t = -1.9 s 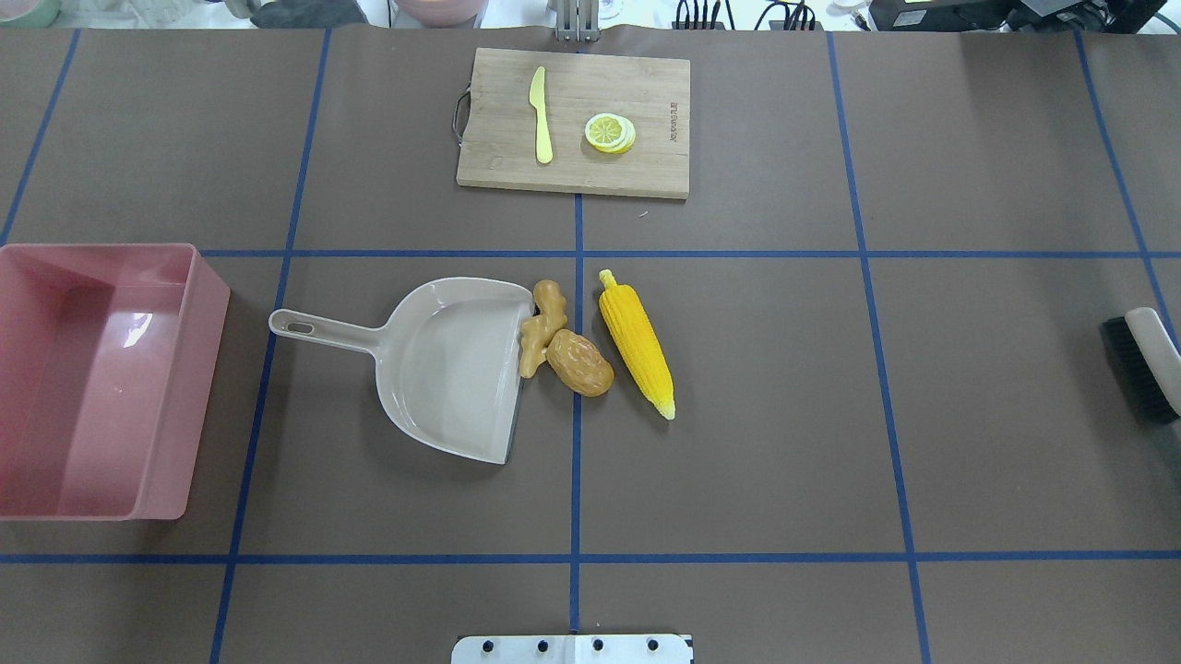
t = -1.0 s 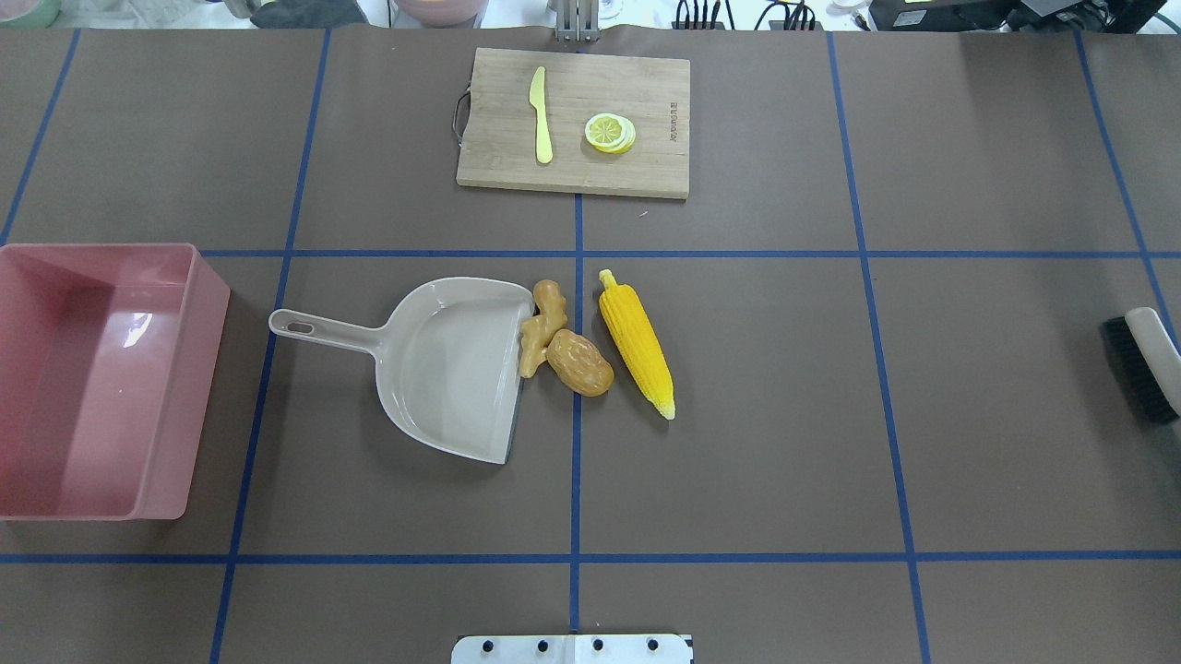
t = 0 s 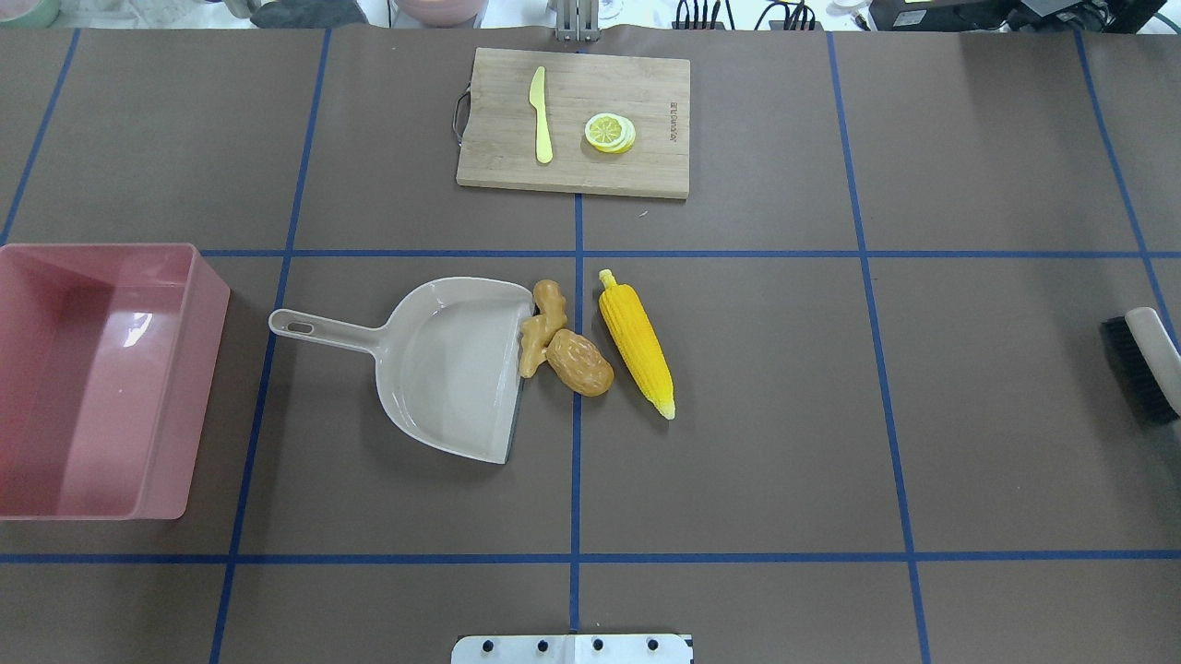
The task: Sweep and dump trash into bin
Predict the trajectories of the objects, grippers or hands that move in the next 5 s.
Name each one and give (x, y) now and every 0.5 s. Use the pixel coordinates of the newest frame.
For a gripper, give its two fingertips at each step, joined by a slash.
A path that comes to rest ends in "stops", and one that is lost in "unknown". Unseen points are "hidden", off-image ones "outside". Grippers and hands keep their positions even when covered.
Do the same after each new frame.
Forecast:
robot's left gripper: outside outside outside outside outside outside (65, 280)/(114, 308) (140, 291)/(175, 335) (194, 286)/(211, 349) (246, 279)/(261, 344) (283, 268)/(285, 338)
robot's right gripper: outside outside outside outside outside outside outside (1179, 429)/outside (1159, 448)/outside (1157, 469)/outside (1162, 474)/outside

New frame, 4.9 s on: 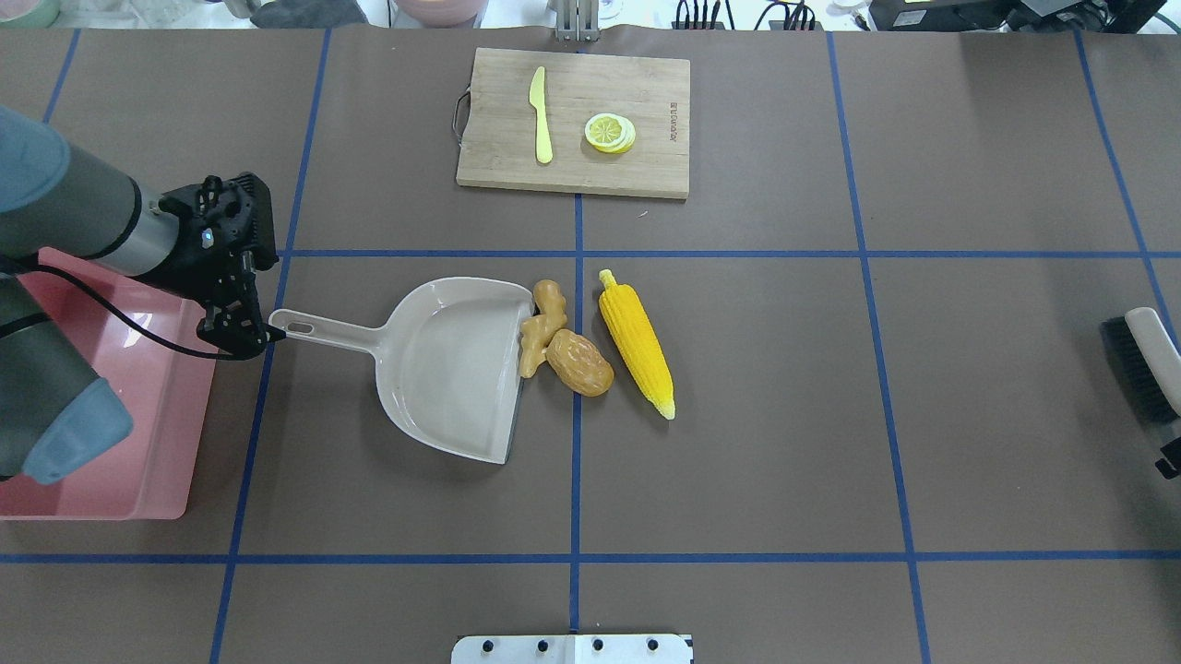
white hand brush with black bristles: (1153, 378) (1153, 378) (1153, 378) (1153, 378) (1153, 378) (1153, 378) (1159, 370) (1143, 326) (1086, 257) (1012, 231) (927, 233)
robot's left gripper: (275, 267)/(280, 337) (312, 282)/(306, 352) (309, 289)/(300, 358) (313, 292)/(304, 360) (317, 295)/(308, 362) (320, 311)/(310, 377) (325, 311)/(314, 377) (326, 311)/(315, 376) (325, 310)/(315, 375) (322, 307)/(311, 373) (311, 304)/(298, 370)
robot's right gripper: (1160, 473)/outside (1179, 488)/outside outside outside (1179, 452)/outside outside outside (1166, 393)/outside (1094, 318)/(1110, 313) (1001, 289)/(1017, 283) (936, 278)/(954, 277)

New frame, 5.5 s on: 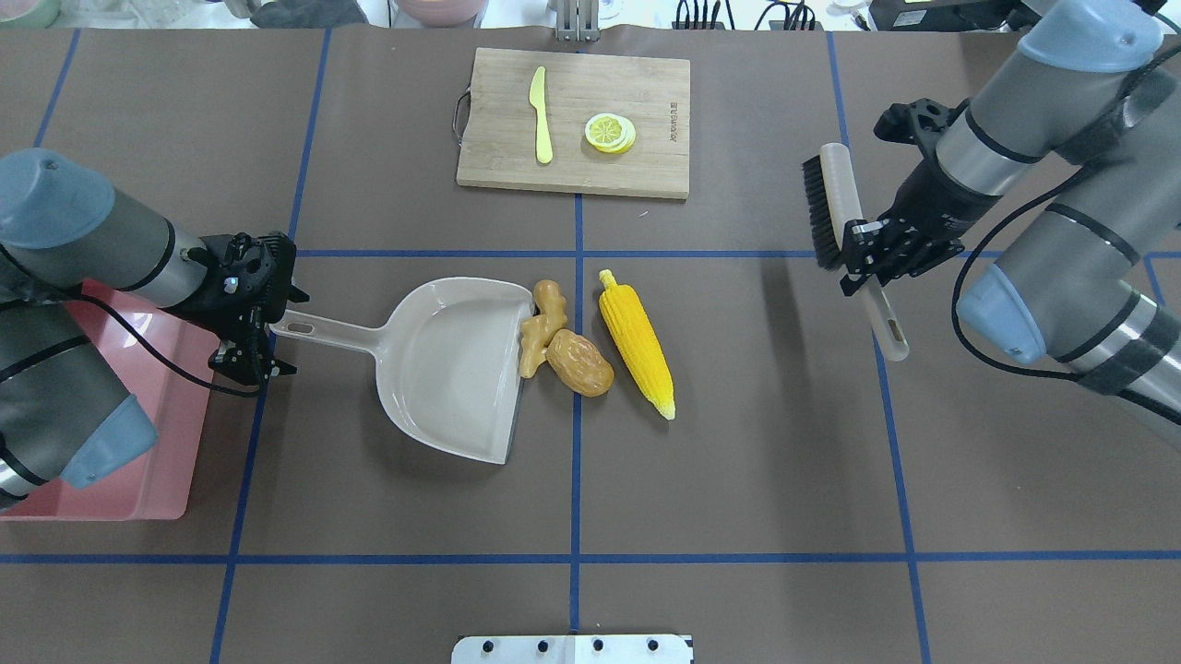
white hand brush with black bristles: (847, 236) (768, 275) (735, 306) (723, 340) (712, 357) (700, 367) (688, 375) (680, 377) (666, 375) (643, 368) (607, 360)
yellow corn cob: (637, 345) (637, 345) (637, 345) (637, 345) (637, 345) (637, 345) (636, 345) (634, 345) (626, 346) (607, 347) (576, 347)
brown potato: (579, 363) (579, 363) (579, 363) (579, 363) (579, 363) (579, 363) (579, 363) (579, 363) (578, 365) (568, 372) (541, 391)
robot's right gripper: (840, 294)/(857, 294) (762, 332)/(780, 332) (719, 360)/(738, 362) (716, 385)/(736, 387) (703, 418)/(723, 419) (688, 423)/(709, 423) (677, 419)/(697, 419) (671, 425)/(690, 424) (654, 421)/(674, 420) (615, 405)/(634, 405) (583, 394)/(602, 396)

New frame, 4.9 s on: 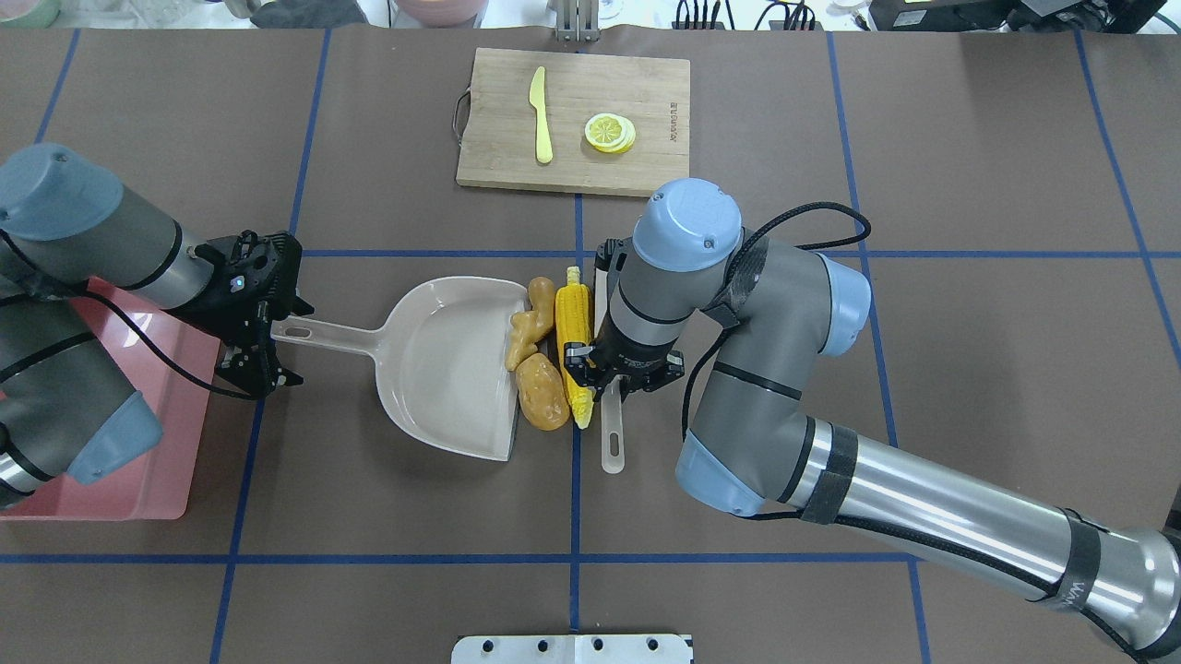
white hand brush with black bristles: (607, 360) (591, 367) (568, 376) (549, 374) (548, 379) (545, 382) (523, 386) (509, 390) (534, 396) (559, 402) (609, 390)
yellow corn cob: (576, 347) (559, 352) (537, 360) (520, 361) (520, 361) (518, 362) (493, 363) (473, 363) (473, 363) (474, 363) (478, 352)
tan ginger root: (531, 323) (511, 314) (483, 303) (464, 307) (461, 308) (460, 309) (447, 316) (435, 323) stops
brown potato: (541, 391) (521, 393) (494, 395) (474, 399) (472, 400) (469, 400) (442, 398) (419, 397) stops
robot's left gripper: (310, 316)/(298, 380) (309, 316)/(297, 380) (308, 318)/(296, 381) (308, 323)/(297, 384) (310, 326)/(300, 386) (313, 327)/(303, 385) (313, 329)/(305, 386) (314, 332)/(306, 385) (316, 339)/(310, 380) (317, 343)/(312, 378) (318, 349)/(314, 372)
robot's right gripper: (586, 395)/(606, 397) (573, 401)/(592, 403) (552, 418)/(571, 420) (528, 420)/(548, 423) (531, 427)/(549, 429) (514, 431)/(533, 434) (482, 435)/(500, 439) (477, 443)/(496, 448) (489, 457)/(508, 461) (530, 453)/(550, 458) (585, 438)/(605, 443)

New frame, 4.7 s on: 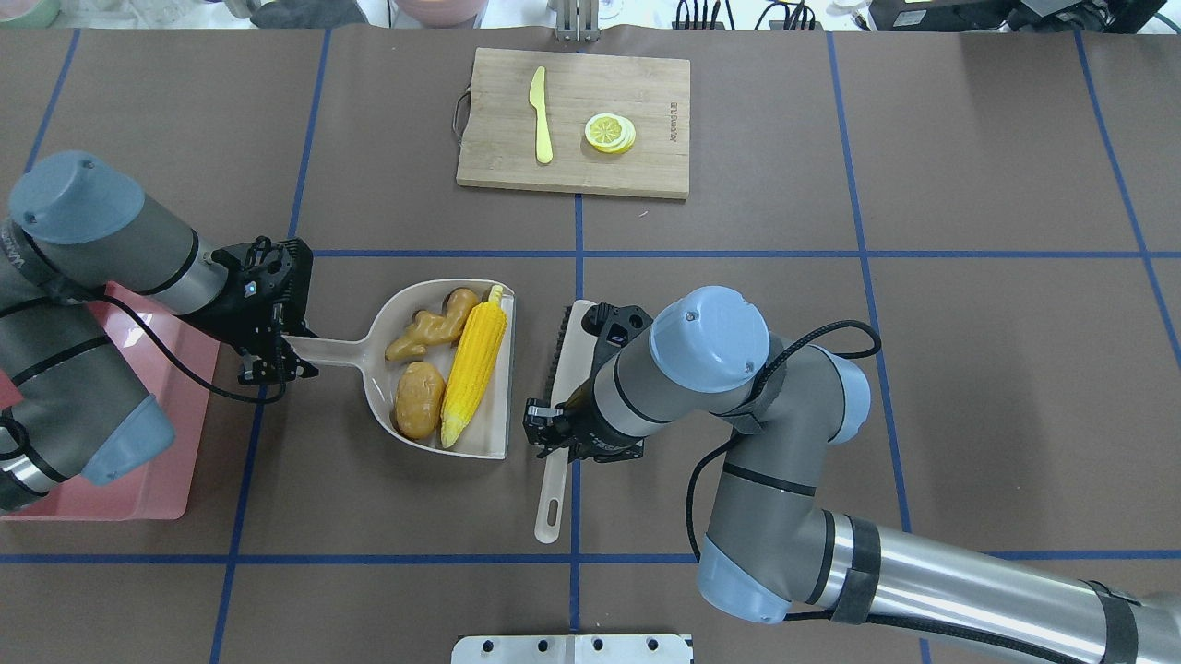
white dustpan: (419, 363) (420, 362) (422, 361) (425, 360) (428, 360) (439, 361) (457, 354) (439, 342) (298, 310) (157, 278) (36, 256)
white hand brush with black bristles: (567, 404) (627, 384) (697, 367) (784, 356) (859, 343) (934, 335) (990, 342) (983, 338) (971, 338) (958, 339) (946, 340)
yellow corn cob: (474, 363) (480, 348) (485, 337) (489, 336) (494, 335) (505, 335) (521, 326) (496, 308) (333, 275) (169, 242) (28, 220)
tan ginger root: (434, 326) (434, 325) (435, 324) (439, 323) (443, 322) (454, 323) (469, 318) (469, 310) hidden hidden hidden
brown potato: (419, 400) (423, 394) (427, 389) (430, 389) (434, 389) (444, 391) (459, 389) (432, 380) (283, 355) (133, 329) (6, 308)
robot's left gripper: (318, 345)/(313, 376) (318, 349)/(314, 372) (320, 348)/(316, 371) (324, 346)/(320, 370) (330, 345)/(326, 368) (340, 346)/(335, 370) (354, 351)/(350, 375) (343, 346)/(339, 371) (208, 305)/(207, 331) (14, 312)/(17, 338) outside
robot's right gripper: (545, 451)/(564, 456) (604, 428)/(624, 433) (687, 410)/(707, 414) (788, 405)/(810, 408) (874, 393)/(897, 393) (943, 397)/(966, 395) (992, 401)/(1014, 398) (983, 398)/(1003, 397) (980, 407)/(1000, 406) (952, 400)/(971, 400) (941, 394)/(959, 393)

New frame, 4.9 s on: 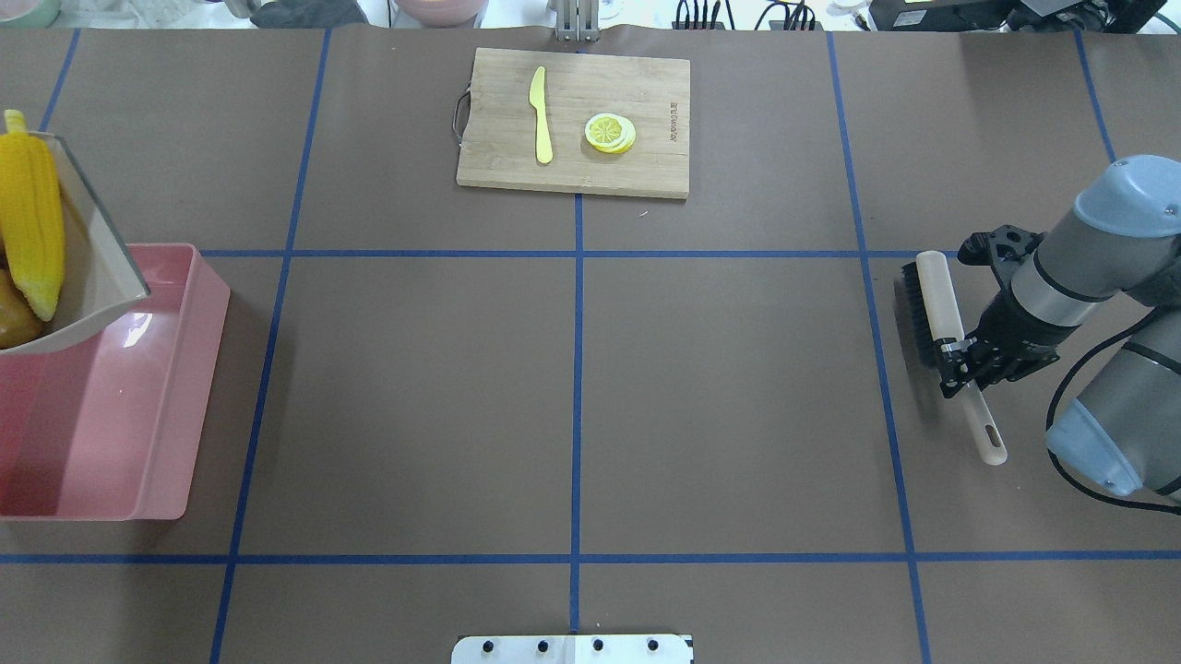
white dustpan: (37, 251) (30, 285) (22, 319) (15, 354) (14, 374) (11, 404) (11, 423) (11, 439) (11, 412) (18, 334) (113, 282)
yellow corn cob: (30, 214) (20, 253) (10, 292) (0, 332) (3, 342) (24, 359) (99, 375) (162, 389) stops
tan ginger root: hidden hidden hidden hidden hidden hidden hidden (9, 378) (74, 396) (125, 409) (125, 409)
brown potato: (6, 308) hidden hidden hidden hidden hidden hidden (94, 422) (83, 451) (74, 474) (74, 474)
robot's right gripper: (942, 394)/(960, 394) (937, 394)/(956, 393) (927, 389)/(952, 388) (914, 384)/(963, 382) (917, 363)/(985, 363) (986, 267)/(1059, 272) (1096, 181)/(1175, 178) outside outside outside outside

